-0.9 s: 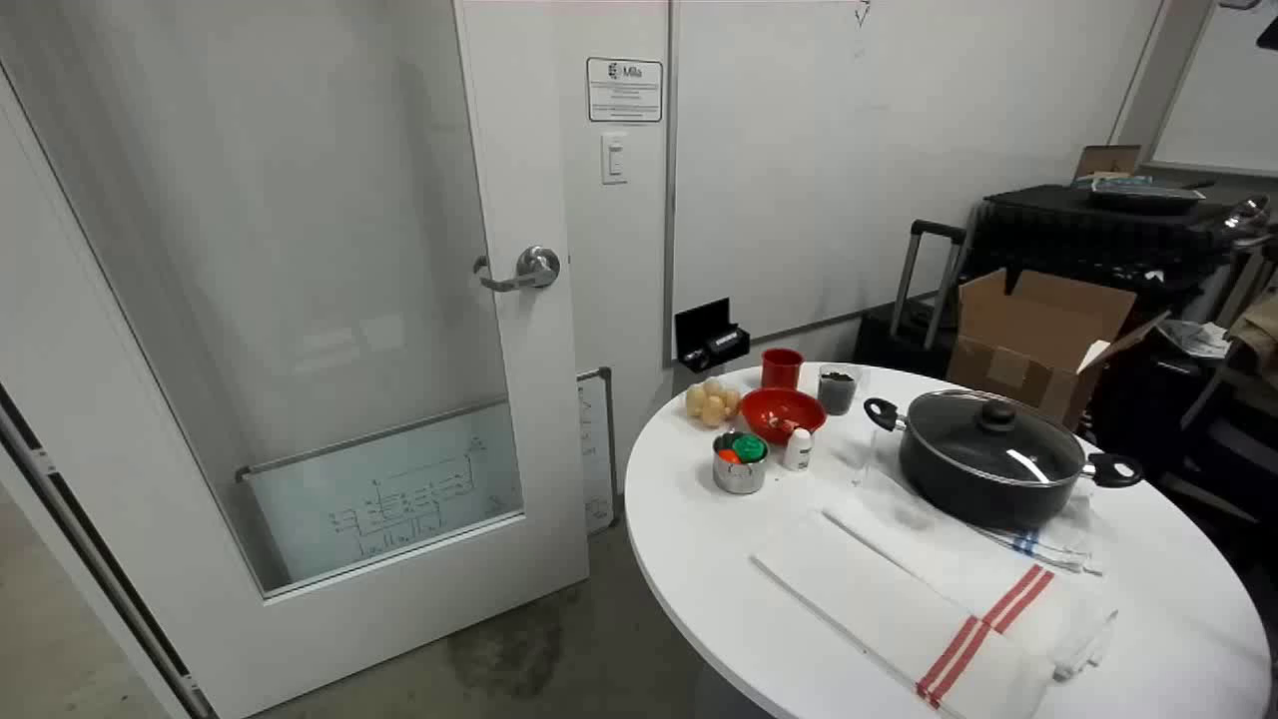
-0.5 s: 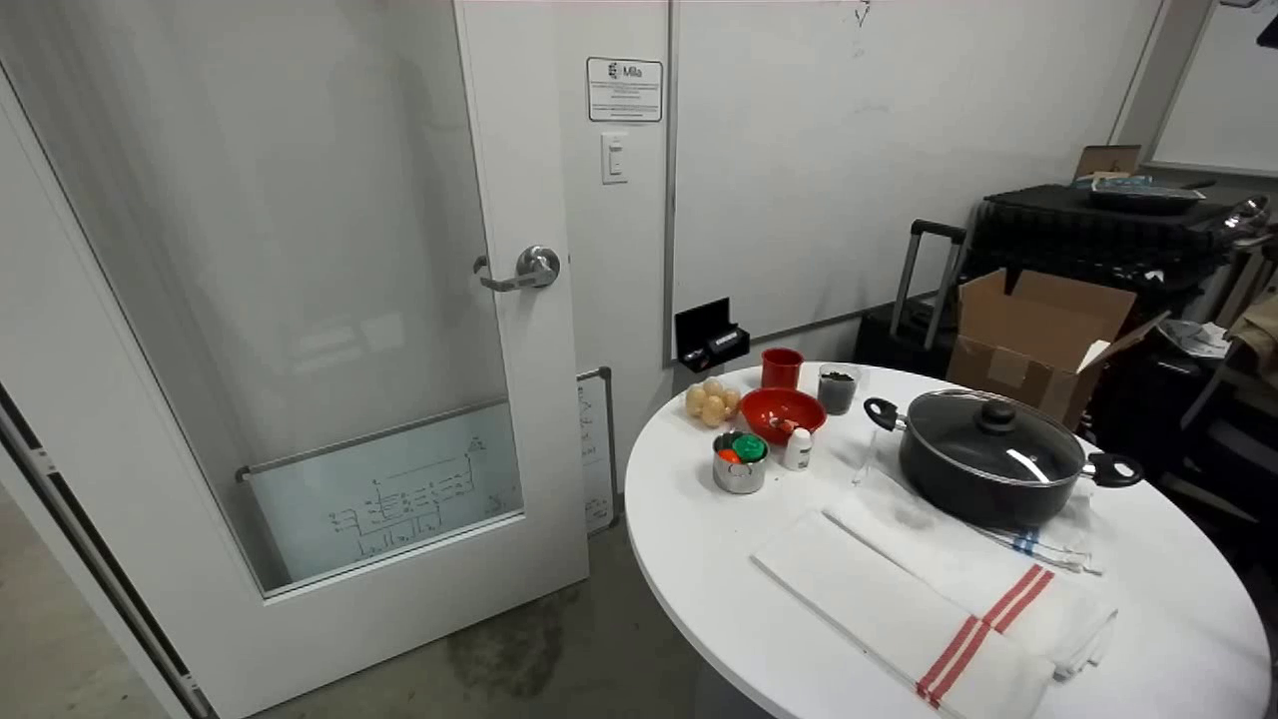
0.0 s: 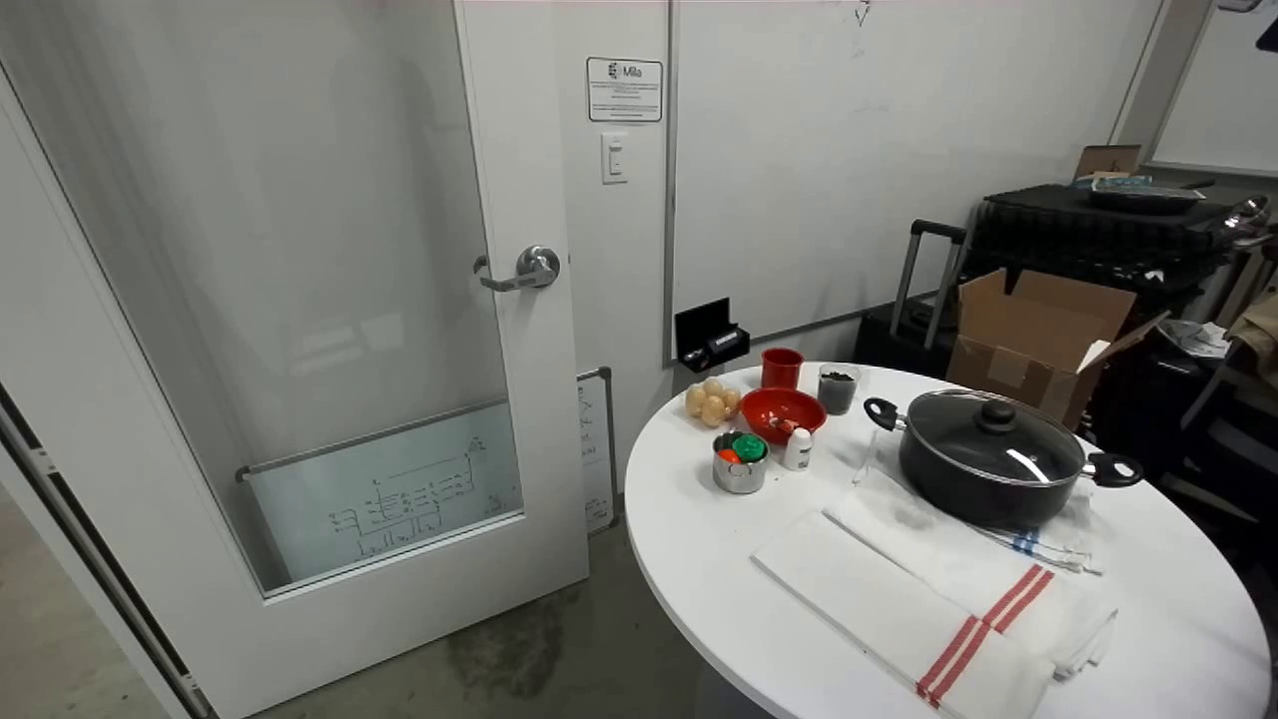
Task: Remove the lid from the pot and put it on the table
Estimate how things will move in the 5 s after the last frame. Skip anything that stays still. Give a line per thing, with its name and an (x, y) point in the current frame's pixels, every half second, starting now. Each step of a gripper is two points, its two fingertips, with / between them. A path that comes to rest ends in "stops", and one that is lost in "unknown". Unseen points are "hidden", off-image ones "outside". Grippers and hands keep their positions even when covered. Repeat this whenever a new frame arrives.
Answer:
glass lid with black knob: (994, 437) (994, 437) (994, 437) (994, 437) (994, 437) (994, 437) (994, 437) (994, 437) (994, 437) (993, 420) (991, 397)
gripper: (1264, 46)/(1226, 9) (1229, 133)/(1173, 119) (1180, 235)/(1111, 238) (1133, 301)/(1067, 306) (1096, 341)/(1034, 346) (1061, 370)/(1001, 373) (1042, 394)/(984, 397) (1026, 409)/(970, 413) (1012, 416)/(975, 418) (1010, 414)/(979, 415) (1006, 377)/(975, 378)

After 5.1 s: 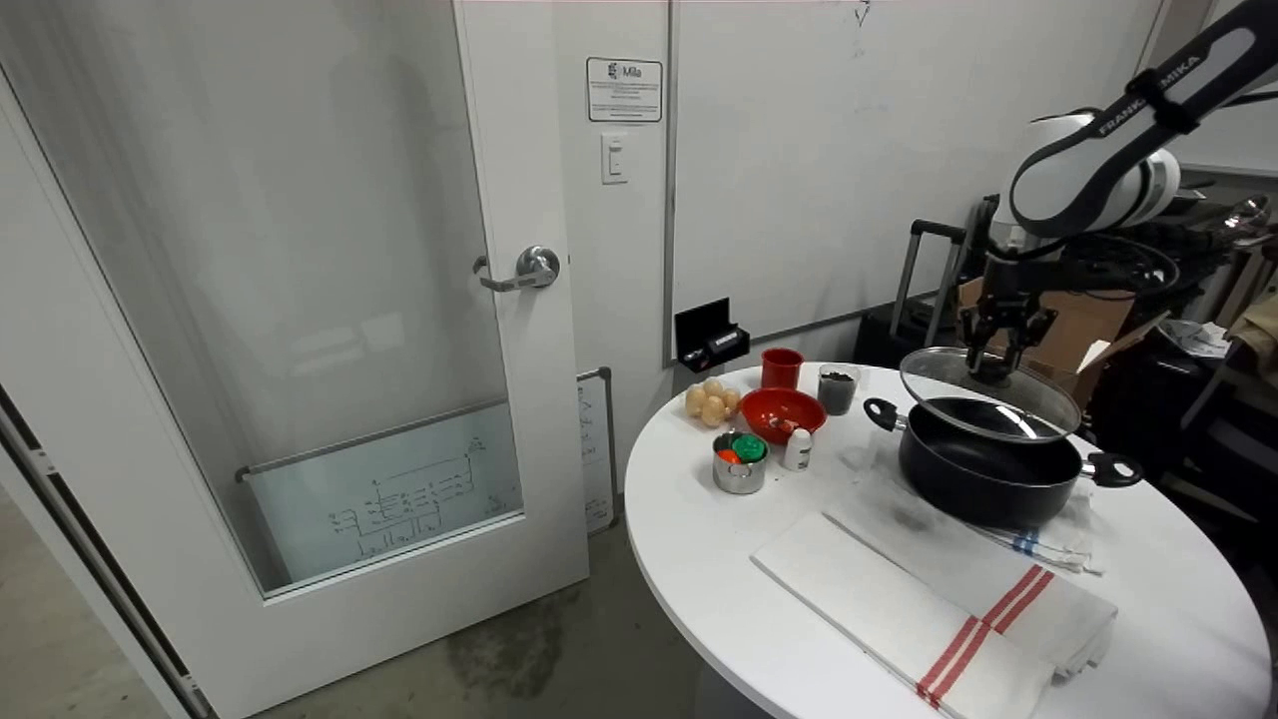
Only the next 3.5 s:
glass lid with black knob: (990, 393) (966, 392) (937, 425) (898, 465) (887, 499) (882, 531) (869, 536) (863, 538)
gripper: (1006, 372)/(975, 372) (981, 364)/(952, 366) (945, 393)/(917, 402) (905, 432)/(879, 443) (887, 469)/(862, 481) (886, 498)/(862, 511) (876, 504)/(852, 516) (872, 487)/(830, 504)

